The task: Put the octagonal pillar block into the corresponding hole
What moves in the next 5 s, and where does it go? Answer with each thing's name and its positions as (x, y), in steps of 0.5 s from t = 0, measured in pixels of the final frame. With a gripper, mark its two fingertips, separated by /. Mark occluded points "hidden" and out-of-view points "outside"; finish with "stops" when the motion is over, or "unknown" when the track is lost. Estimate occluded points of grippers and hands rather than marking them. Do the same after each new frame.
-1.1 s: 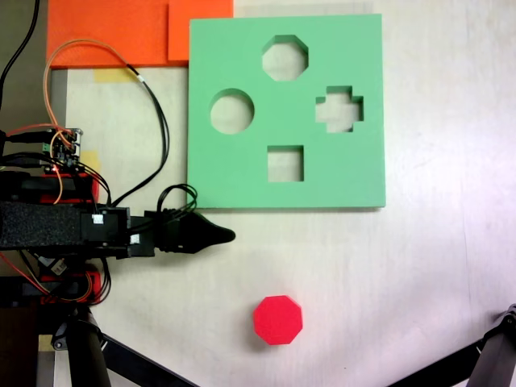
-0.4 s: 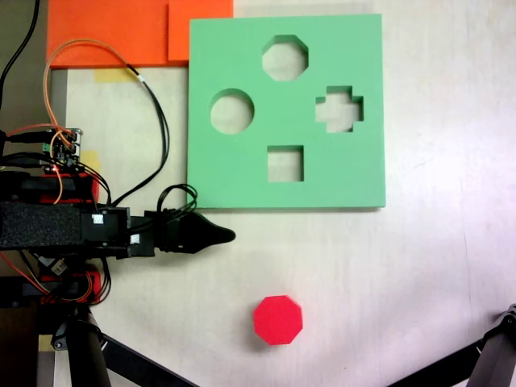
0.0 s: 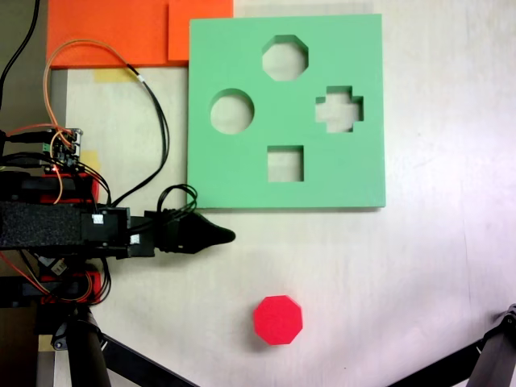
red octagonal pillar block: (278, 320) (278, 320) (278, 320) (278, 320) (278, 320) (278, 319) (281, 309) (289, 284) (259, 154) (264, 89) (277, 54)
gripper: (239, 231)/(217, 229) (236, 268)/(223, 245) (228, 280)/(214, 244) (267, 341)/(252, 275) (286, 362)/(269, 287) (283, 358)/(267, 291) (279, 344)/(268, 295) (282, 313)/(272, 265) (249, 172)/(230, 128) (272, 109)/(250, 68) (290, 71)/(267, 31)

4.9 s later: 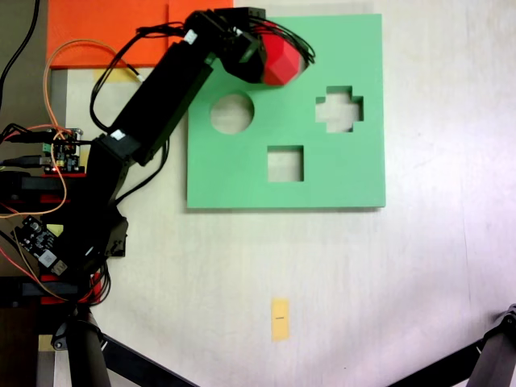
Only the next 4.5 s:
red octagonal pillar block: (277, 56) (277, 50) (283, 48) (286, 49) (287, 50) (285, 51) stops
gripper: (286, 75)/(264, 35) (300, 69)/(278, 28) (310, 64)/(284, 26) (314, 64)/(287, 27) (317, 68)/(290, 33) (323, 76)/(290, 32) (318, 84)/(255, 38) (291, 250)/(262, 224) (241, 240)/(221, 234) (239, 238)/(217, 233)

